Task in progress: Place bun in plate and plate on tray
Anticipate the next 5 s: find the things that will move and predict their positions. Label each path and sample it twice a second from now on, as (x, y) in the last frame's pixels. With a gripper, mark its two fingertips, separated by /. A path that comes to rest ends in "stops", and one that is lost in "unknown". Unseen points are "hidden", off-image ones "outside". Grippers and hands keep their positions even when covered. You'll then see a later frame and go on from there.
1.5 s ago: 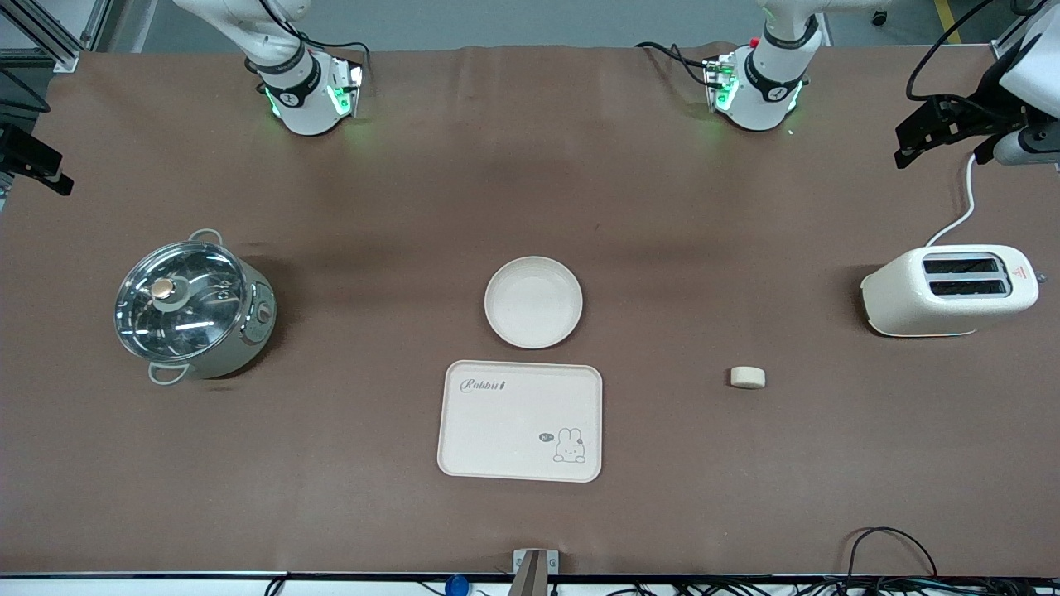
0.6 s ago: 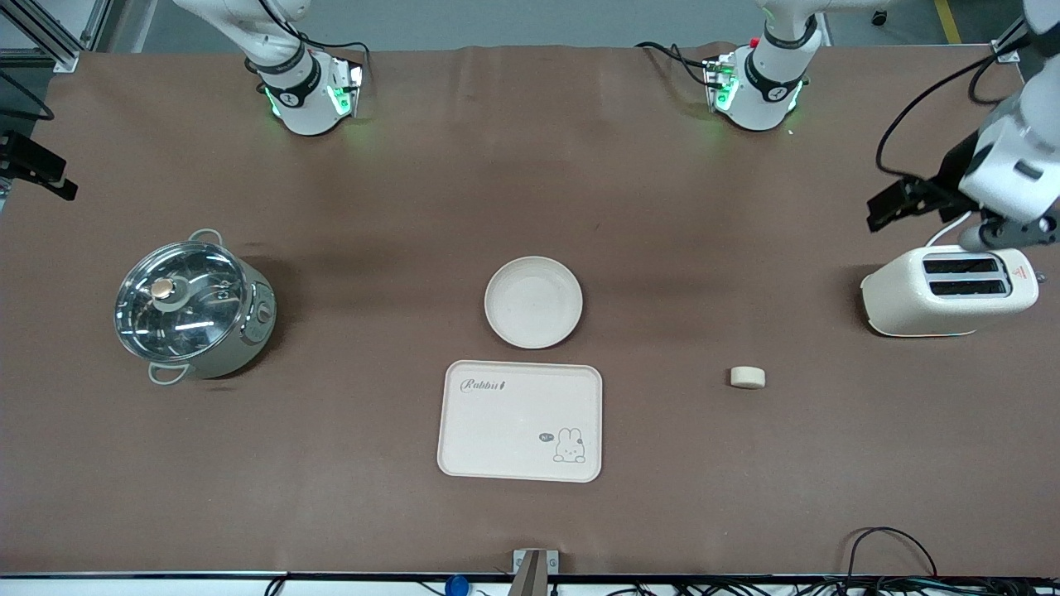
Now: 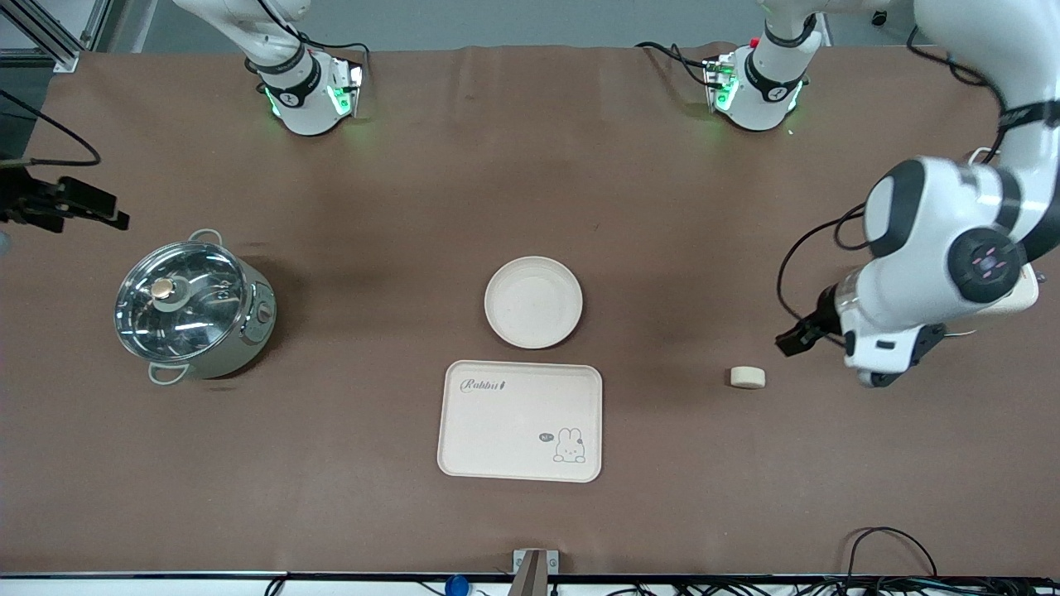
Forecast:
small white bun: (747, 377) (747, 377) (747, 377) (739, 374) (651, 353) hidden hidden hidden (560, 329) (574, 360) (544, 410)
round cream plate: (533, 301) (533, 301) (533, 301) (533, 301) (533, 301) (533, 301) (533, 301) (535, 303) (548, 314) (563, 342) (535, 390)
robot's left gripper: (782, 342)/(821, 309) (748, 392)/(769, 352) (740, 396)/(755, 358) (740, 387)/(745, 374) (655, 369)/(660, 358) (555, 329)/(562, 319) (530, 319)/(542, 305) (528, 341)/(555, 307) (645, 349)/(681, 312) (812, 305)/(867, 281) (928, 224)/(1002, 216)
robot's right gripper: (66, 227)/(127, 224) (166, 267)/(216, 262) (270, 291)/(313, 290) (363, 294)/(404, 295) (422, 304)/(462, 308) (460, 292)/(498, 295) (471, 297)/(495, 299) (488, 304)/(492, 305) (499, 305)/(501, 305) (517, 332)/(520, 332) (475, 388)/(477, 389)

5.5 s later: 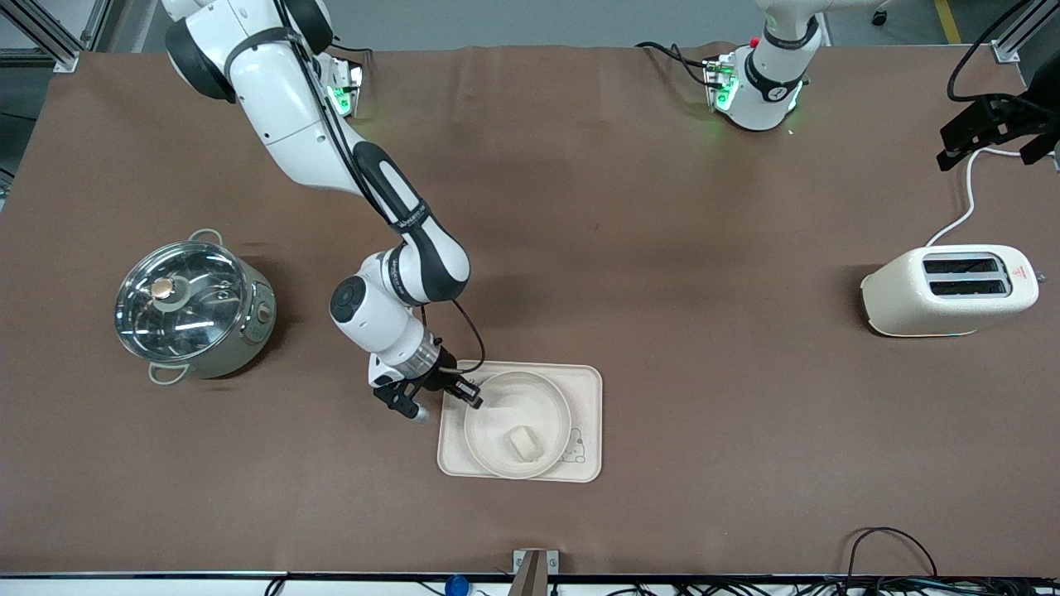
robot's left gripper: (944, 165)/(1021, 159) (945, 160)/(1021, 154) (944, 175)/(1018, 169) (939, 181)/(1013, 174) (901, 177)/(976, 176) (893, 178)/(966, 178) (901, 177)/(975, 177) stops
robot's right gripper: (476, 403)/(478, 404) (476, 404)/(478, 405) (473, 402)/(481, 406) (473, 398)/(507, 409) (407, 403)/(442, 415) (190, 330)/(239, 335) outside/(25, 224) outside/(26, 214) outside/(52, 217) outside/(49, 216) outside/(49, 200)

